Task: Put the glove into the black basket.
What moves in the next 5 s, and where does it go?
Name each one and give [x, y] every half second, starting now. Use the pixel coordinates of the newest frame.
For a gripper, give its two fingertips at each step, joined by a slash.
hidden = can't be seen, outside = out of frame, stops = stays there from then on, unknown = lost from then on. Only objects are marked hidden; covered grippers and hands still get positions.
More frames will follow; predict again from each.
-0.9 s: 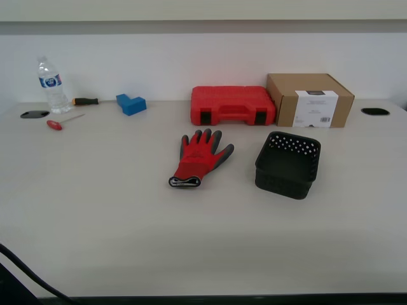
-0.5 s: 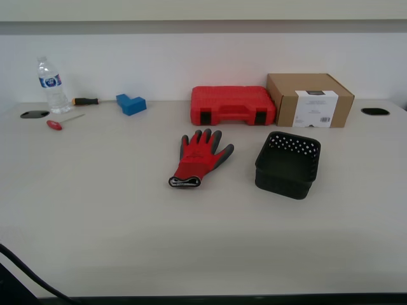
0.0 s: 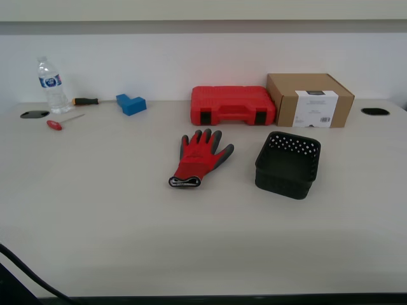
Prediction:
red and grey work glove: [199, 158] [199, 158] [199, 158] [199, 158] [199, 158] [199, 158] [200, 159] [192, 159] [187, 156] [179, 111] [206, 95]
robot's right gripper: outside outside outside [220, 52]/[220, 52] [205, 121]/[207, 121] [197, 141]/[211, 142] [194, 165]/[211, 166] [178, 178]/[196, 181] [175, 166]/[176, 166] [152, 96]/[152, 96] [192, 39]/[193, 39]

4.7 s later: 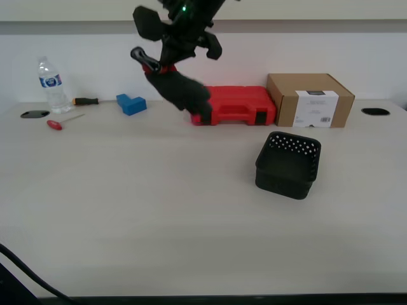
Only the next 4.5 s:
red and grey work glove: [176, 86] [224, 101] [273, 116] [302, 130] [297, 143] [293, 152] [291, 144] stops
black plastic basket: [287, 165] [287, 165] [287, 165] [289, 164] [291, 162] [294, 160] stops
robot's right gripper: [161, 62]/[161, 62] [220, 22]/[221, 22] [290, 65]/[290, 65] [304, 132]/[304, 132] [291, 161]/[291, 161] [279, 135]/[290, 139] [270, 85]/[281, 89] [263, 19]/[274, 23] [263, 1]/[273, 6] [263, 1]/[273, 6]

